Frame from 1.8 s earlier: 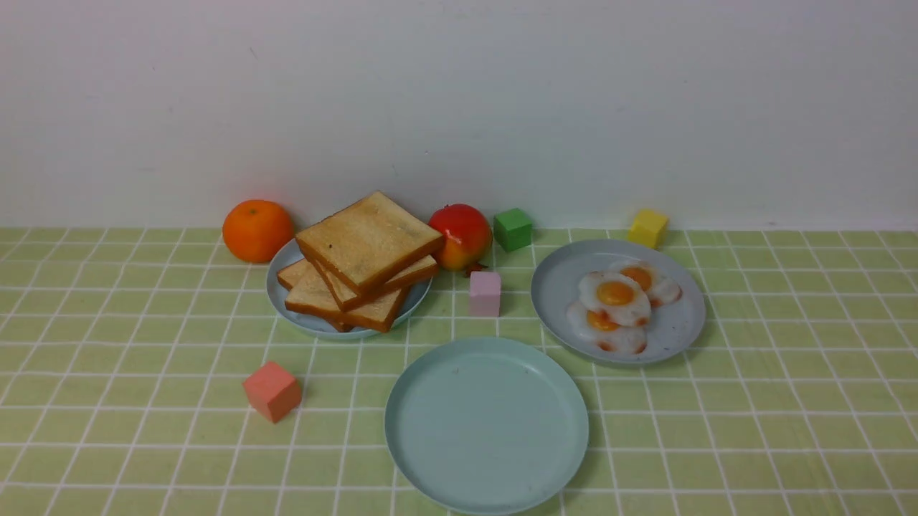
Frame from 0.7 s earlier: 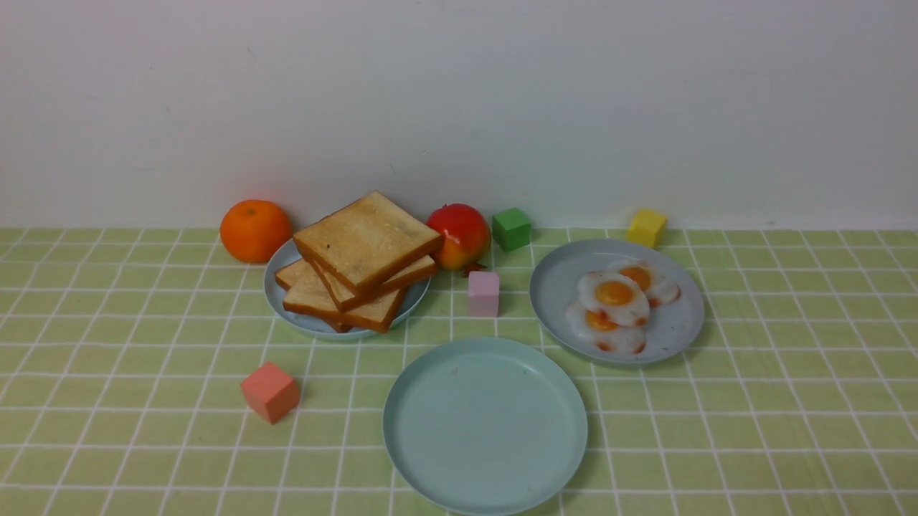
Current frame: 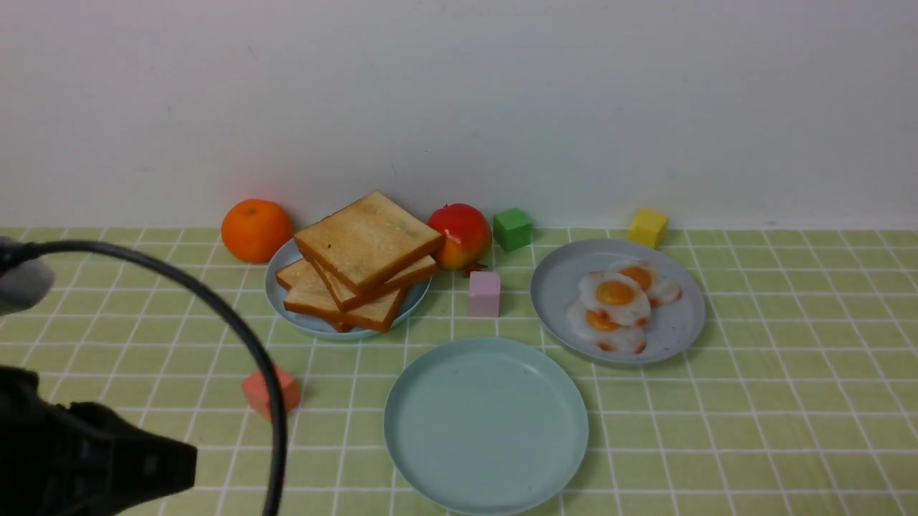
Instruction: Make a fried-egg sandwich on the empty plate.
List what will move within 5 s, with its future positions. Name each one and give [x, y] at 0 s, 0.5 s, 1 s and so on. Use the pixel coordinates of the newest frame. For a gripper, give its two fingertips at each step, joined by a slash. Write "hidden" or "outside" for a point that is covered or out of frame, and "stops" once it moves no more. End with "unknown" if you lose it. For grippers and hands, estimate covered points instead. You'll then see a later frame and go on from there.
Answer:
toast slice: [369, 242] [369, 242] [369, 242] [369, 242] [368, 241] [399, 233] [465, 338] [491, 417] [488, 426] stops
robot's left gripper: [174, 468]/[181, 468] [273, 400]/[273, 400] [346, 264]/[352, 268] [363, 244]/[397, 271] [372, 263]/[387, 276] [373, 209]/[383, 218] [472, 395]/[481, 406] [492, 427]/[499, 440] [475, 416]/[510, 462] [435, 320]/[435, 320] [214, 412]/[214, 412]
robot's right gripper: outside outside [893, 433]/[895, 432] [884, 464]/[886, 462] [875, 458]/[877, 456] [876, 482]/[879, 478] outside outside outside [779, 395]/[799, 388] [671, 287]/[706, 304]

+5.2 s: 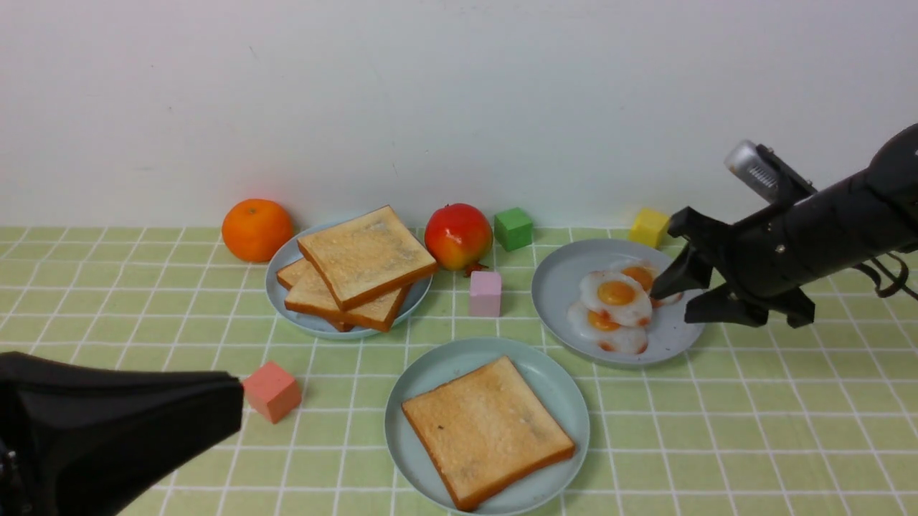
fried egg: [614, 297] [614, 297] [614, 297] [612, 297] [610, 294] [617, 272] [486, 410] [469, 416] [475, 425] [478, 431] [479, 433]
robot's left gripper: [230, 402]/[230, 402] [245, 395]/[245, 395] [248, 401]/[248, 401] [249, 401]/[249, 401] [251, 406]/[251, 406] [236, 407]/[237, 408] [206, 380]/[208, 382] [205, 381]/[208, 383] [205, 382]/[208, 383] [320, 463]/[323, 465] [391, 328]/[391, 328]
robot's right gripper: [654, 289]/[685, 310] [633, 289]/[660, 311] [626, 301]/[653, 323] [616, 294]/[641, 316] [633, 296]/[641, 303] [639, 259]/[645, 263] [516, 397]/[523, 401] [490, 408]/[496, 414] [505, 399]/[541, 420] [719, 346]/[723, 345] [894, 379]/[896, 378]

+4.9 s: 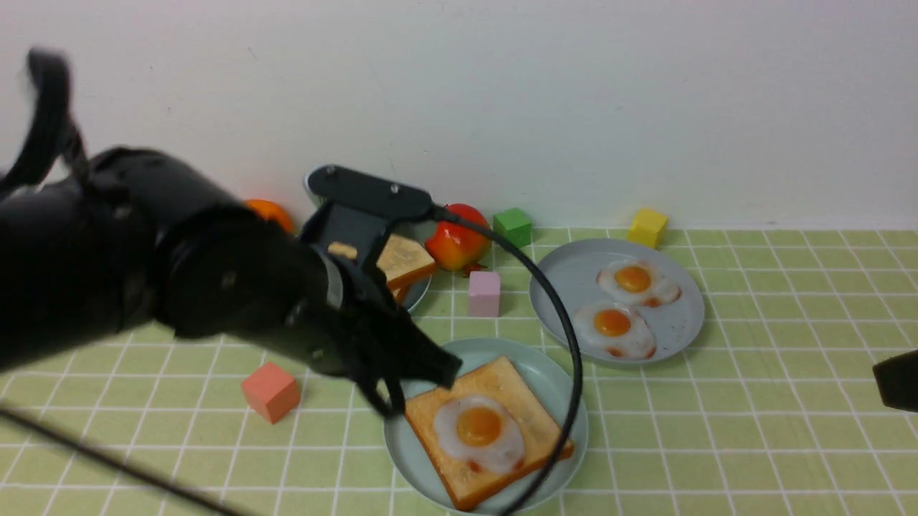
toast slice: [367, 259] [367, 259] [367, 259] [363, 254] [398, 267] [474, 374] [486, 410] [485, 422] stops
robot's left gripper: [398, 366]/[398, 366] [374, 259]/[388, 268] [363, 261]/[395, 292] [374, 274]/[383, 284] [380, 239]/[382, 241] [501, 406]/[503, 409] [500, 436]/[502, 439] [498, 434]/[509, 451] [497, 401]/[522, 435] [286, 336]/[286, 336] outside
robot's right gripper: [881, 381]/[883, 381] [887, 376]/[889, 374] [884, 359]/[886, 358] [885, 369]/[888, 368] [898, 395]/[902, 392] outside outside outside outside outside outside

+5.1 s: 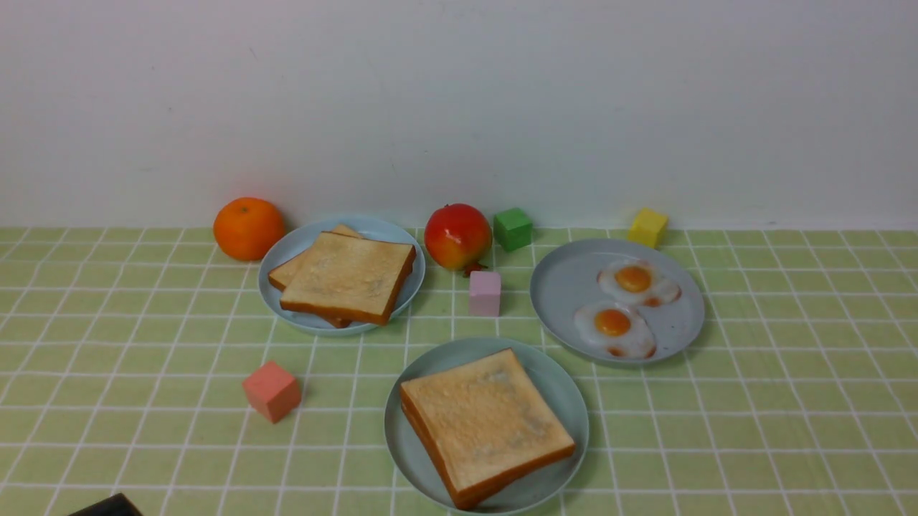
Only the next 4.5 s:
robot's left gripper: outside outside outside outside outside [43, 464]/[43, 464] outside stops

